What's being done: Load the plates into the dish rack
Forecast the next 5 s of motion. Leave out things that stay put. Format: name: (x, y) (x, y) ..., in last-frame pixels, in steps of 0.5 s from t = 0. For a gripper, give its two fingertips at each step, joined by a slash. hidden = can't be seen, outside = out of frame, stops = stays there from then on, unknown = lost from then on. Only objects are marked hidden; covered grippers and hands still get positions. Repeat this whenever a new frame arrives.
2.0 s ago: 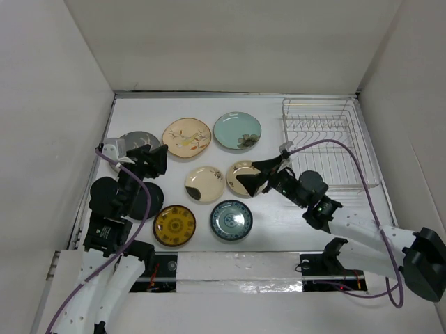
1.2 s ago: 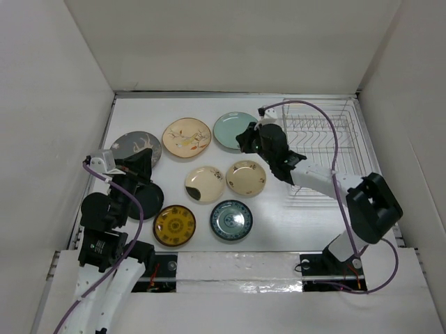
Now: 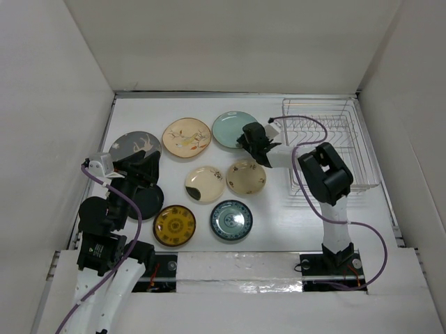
green plate with flower: (236, 129) (232, 126) (234, 136) (242, 125) (309, 91) (363, 103) (368, 103) (363, 109) (366, 108) (365, 112) (364, 113)
left gripper: (144, 151)/(159, 152) (144, 151)/(159, 152) (144, 151)/(159, 152) (144, 151)/(159, 152) (144, 155)/(159, 158) (138, 164)/(153, 170) stops
right gripper: (239, 138)/(238, 141) (242, 139)/(242, 143) (245, 141)/(246, 145) (257, 131)/(258, 134) (321, 106)/(321, 110) (369, 112)/(368, 116) (374, 102)/(375, 105) (366, 98)/(369, 100) (367, 94)/(370, 95) (363, 96)/(366, 98) (362, 97)/(364, 98)

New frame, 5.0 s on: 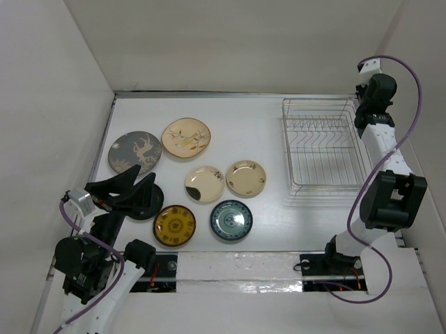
green plate with flower: (364, 113) (366, 112) (364, 113) (355, 119) (351, 123) (352, 124) (355, 124) stops
left gripper: (140, 166)/(155, 173) (140, 166)/(155, 173) (140, 166)/(155, 173) (140, 166)/(155, 173) (140, 166)/(155, 173) (140, 165)/(155, 173) (143, 163)/(158, 169) (148, 158)/(162, 163) (149, 154)/(165, 158) stops
right gripper: (362, 97)/(364, 98) (363, 95)/(366, 96) (361, 96)/(364, 97) (351, 102)/(354, 104) (347, 106)/(350, 108) (353, 93)/(371, 95) (317, 91)/(338, 98) (228, 110)/(229, 128) (210, 120)/(201, 138) (207, 131)/(199, 139) (209, 135)/(207, 137)

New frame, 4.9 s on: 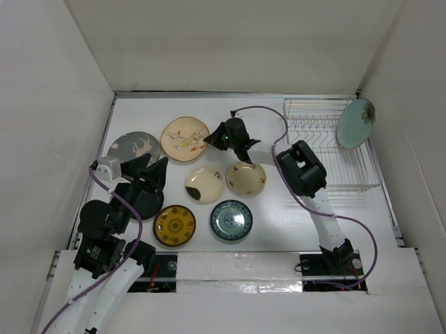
tan plate with bird: (185, 139) (197, 127) (282, 78) (346, 95) (359, 100) (363, 104) (353, 110) (349, 112) (360, 107) (349, 119) (346, 123)
left gripper: (150, 154)/(167, 158) (150, 155)/(167, 160) (151, 157)/(168, 163) (146, 161)/(164, 169) (144, 163)/(161, 171) stops
right gripper: (206, 138)/(203, 140) (217, 127)/(217, 129) (300, 89)/(302, 92) (362, 109)/(360, 113) (373, 105)/(372, 108) (374, 104)/(374, 107) (362, 106)/(364, 109) (355, 106)/(358, 109) (362, 100)/(365, 102) (349, 109)/(352, 111) (346, 104)/(376, 107)

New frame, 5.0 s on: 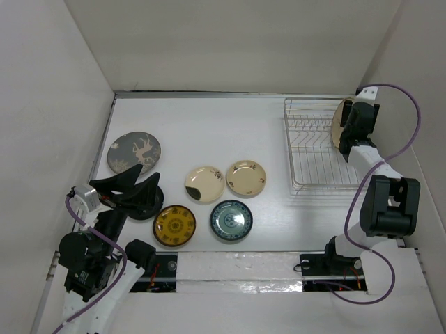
gray plate with reindeer: (134, 153) (134, 153) (134, 153) (134, 153) (134, 153) (135, 153) (142, 152) (148, 151) (181, 113) (246, 85) (318, 87)
left gripper: (142, 165)/(159, 173) (146, 161)/(162, 167) (148, 157)/(154, 159) (149, 156)/(154, 157) (147, 155)/(154, 157) (145, 156)/(153, 157) (144, 156)/(153, 157) (143, 157)/(152, 157) (144, 158)/(153, 159) (143, 159)/(152, 161) (141, 162)/(150, 163)
right gripper: (346, 104)/(378, 106) (302, 102)/(318, 86) (204, 118)/(199, 131) (175, 128)/(164, 146) (168, 133)/(155, 151) (163, 142)/(152, 154) (167, 148)/(160, 155) (170, 153)/(168, 155) (203, 122)/(203, 124) (265, 101)/(265, 104) (332, 105)/(333, 108)

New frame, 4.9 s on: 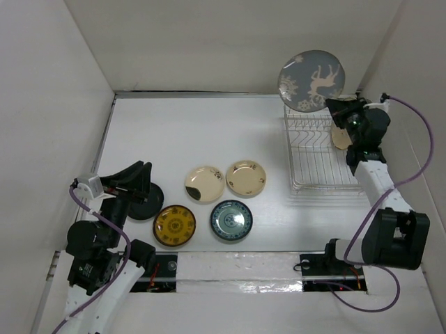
gray plate with reindeer: (311, 81) (337, 103) (352, 104) (352, 107) (350, 111) (343, 115) (339, 121) (341, 122) stops
left gripper: (141, 161)/(151, 163) (140, 163)/(149, 165) (138, 165)/(147, 168) (136, 167)/(145, 170) (135, 168)/(144, 170) (135, 168)/(144, 171) (135, 168)/(144, 171) (138, 166)/(148, 168) (150, 157)/(155, 159) (158, 155)/(163, 155) (161, 154)/(167, 154)
right gripper: (325, 100)/(326, 103) (350, 119)/(351, 123) (364, 119)/(363, 122) (364, 110)/(363, 114) (355, 100)/(357, 102) (340, 99)/(342, 101) (334, 106)/(337, 107) (335, 104)/(351, 92) (260, 148)/(269, 152) (220, 156)/(222, 168) (204, 164)/(204, 172)

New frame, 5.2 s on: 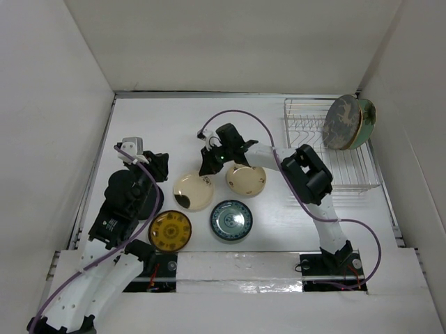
cream plate with dark patch: (194, 191) (231, 111) (332, 103) (338, 110) (337, 115) (339, 115) (333, 122) (328, 129) stops
left gripper: (161, 154)/(167, 154) (153, 156)/(162, 157) (146, 162)/(155, 164) (144, 163)/(154, 165) (145, 163)/(154, 165) (146, 162)/(155, 164) (146, 162)/(155, 164) (146, 161)/(154, 163) (148, 159)/(152, 161) (151, 157)/(159, 158) (152, 157)/(160, 158)
right gripper: (201, 173)/(201, 175) (247, 104)/(249, 109) (332, 104)/(335, 106) (340, 108)/(344, 110) (339, 111)/(343, 113) (341, 111)/(345, 112) (324, 113)/(334, 112) (296, 111)/(309, 102) (204, 186)/(214, 195) (182, 186)/(183, 207) (178, 219)/(179, 227)

